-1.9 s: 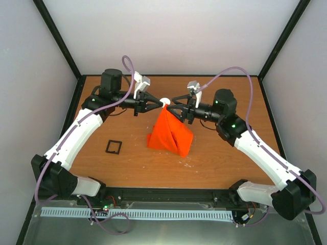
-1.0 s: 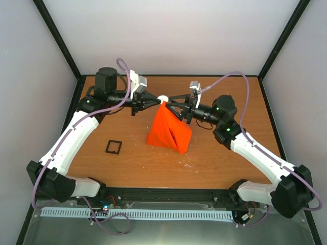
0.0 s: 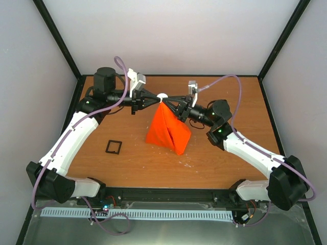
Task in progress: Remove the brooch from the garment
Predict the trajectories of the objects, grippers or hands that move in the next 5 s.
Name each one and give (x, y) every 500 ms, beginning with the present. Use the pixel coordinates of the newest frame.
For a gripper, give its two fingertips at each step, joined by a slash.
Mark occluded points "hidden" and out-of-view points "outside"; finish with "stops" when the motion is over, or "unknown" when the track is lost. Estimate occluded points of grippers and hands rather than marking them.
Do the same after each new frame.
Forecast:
orange garment: (168, 130) (168, 132) (168, 134) (168, 134) (170, 139) (169, 133) (168, 132) (166, 131) (166, 134) (169, 142) (171, 142)
round white-backed brooch: (162, 97) (163, 98) (164, 101) (164, 100) (169, 109) (166, 101) (164, 99) (163, 97) (160, 96) (158, 84) (161, 98)
round white-backed brooch: hidden hidden hidden hidden (178, 120) (175, 109) hidden hidden hidden (189, 125) (190, 129)
robot's left gripper: (160, 99)/(160, 100) (161, 101)/(161, 102) (162, 104)/(162, 104) (162, 103)/(162, 103) (166, 110)/(167, 111) (163, 101)/(163, 101) (162, 100)/(162, 100) (159, 97)/(159, 98) (157, 97)/(157, 97) (154, 84)/(155, 85) (158, 100)/(158, 101)
robot's right gripper: (163, 99)/(164, 98) (164, 100)/(165, 100) (166, 102)/(166, 102) (165, 102)/(166, 101) (175, 108)/(180, 102) (173, 111)/(180, 105) (164, 109)/(166, 107) (160, 110)/(160, 110) (159, 113)/(159, 112) (171, 108)/(179, 104) (171, 103)/(178, 91)

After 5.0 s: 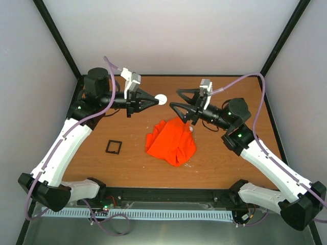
robot's right gripper: (170, 104)/(177, 91) (162, 101)/(164, 95) (161, 101)/(163, 97) (162, 98)/(163, 97) (161, 98)/(164, 94) (163, 96)/(163, 95) (165, 96)/(165, 95) (168, 95)/(168, 95) (166, 94)/(167, 94) (166, 94)/(166, 94) (166, 95)/(168, 90)

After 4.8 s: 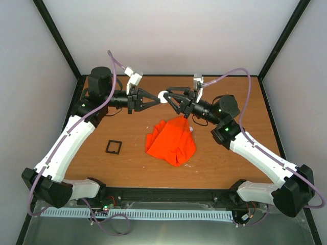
robot's right gripper: (164, 95)/(167, 90) (168, 96)/(168, 92) (168, 94)/(168, 91) (166, 95)/(166, 93) (162, 97)/(162, 96) (162, 97)/(161, 95) (161, 96)/(161, 95) (159, 96)/(160, 95) (159, 96)/(160, 95) (162, 95)/(163, 94) (166, 94)/(169, 91)

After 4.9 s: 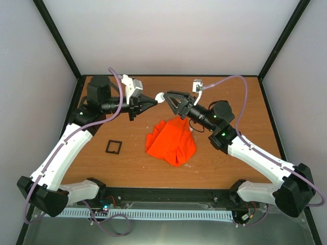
round white-backed brooch: (160, 97) hidden hidden hidden hidden hidden (113, 148) stops
round white-backed brooch: (191, 129) (191, 129) (191, 129) (191, 129) (191, 129) (191, 129) hidden hidden (189, 129) (183, 127) (178, 127)
robot's left gripper: (157, 102)/(157, 102) (133, 127)/(133, 128) (118, 151)/(118, 151) (114, 149)/(114, 149) (109, 151)/(109, 151) (109, 142)/(110, 155) (120, 127)/(126, 142) (154, 110)/(161, 120) (164, 129)/(168, 133) (160, 137)/(161, 138) (155, 137)/(156, 139)
robot's right gripper: (165, 94)/(168, 92) (182, 91)/(187, 89) (182, 97)/(188, 95) (182, 98)/(188, 96) (182, 100)/(188, 98) (183, 101)/(189, 99) (187, 109)/(198, 110) (193, 129)/(202, 131) (189, 133)/(196, 135) (185, 130)/(191, 132) (175, 132)/(179, 133)

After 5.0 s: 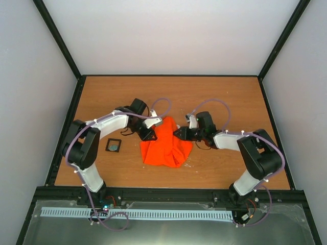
orange garment: (167, 144) (166, 145) (166, 145) (167, 137) (170, 123) (161, 146) (160, 146) (160, 146) (161, 145) (161, 146) (160, 148)
round white-backed brooch: (178, 127) (178, 127) (179, 127) (181, 119) (184, 111) (176, 134) (175, 135) (175, 133) (175, 129) (170, 125) (164, 126)
robot's left gripper: (154, 136)/(156, 139) (156, 112)/(165, 117) (165, 122)/(174, 125) (175, 119)/(176, 119) (172, 114)/(172, 115) (165, 131)/(165, 132) (164, 131)/(164, 131) (164, 130)/(164, 130) (164, 127)/(164, 133) (159, 102)/(160, 117) (159, 115)/(159, 124)
robot's right gripper: (173, 134)/(176, 134) (171, 143)/(175, 143) (189, 130)/(194, 131) (194, 126)/(198, 127) (192, 119)/(198, 117) (181, 133)/(185, 126) (174, 140)/(179, 136) (174, 135)/(176, 133) (175, 132)/(175, 132) (171, 129)/(171, 129) (164, 131)/(164, 131)

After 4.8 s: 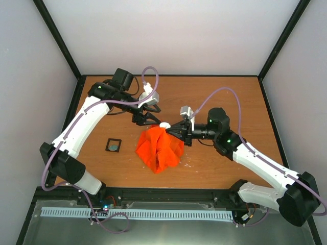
orange garment: (160, 148) (160, 148) (160, 148) (160, 148) (160, 147) (160, 142) (160, 120) (159, 130) stops
round white-backed brooch: (165, 126) (163, 128) (162, 131) (161, 129) (161, 123) (161, 112) (158, 87) (160, 101) stops
robot's left gripper: (160, 112)/(160, 123) (158, 118)/(157, 130) (156, 122)/(153, 136) (158, 123)/(157, 130) (157, 127)/(157, 127) (156, 110)/(156, 110) (154, 90)/(154, 90) (156, 103)/(157, 103) stops
robot's right gripper: (166, 130)/(166, 130) (163, 134)/(163, 134) (165, 137)/(165, 137) (162, 133)/(162, 132) (162, 130)/(162, 130) (177, 110)/(184, 103) (183, 105)/(189, 97) (168, 109)/(172, 102) (160, 106)/(162, 103) stops

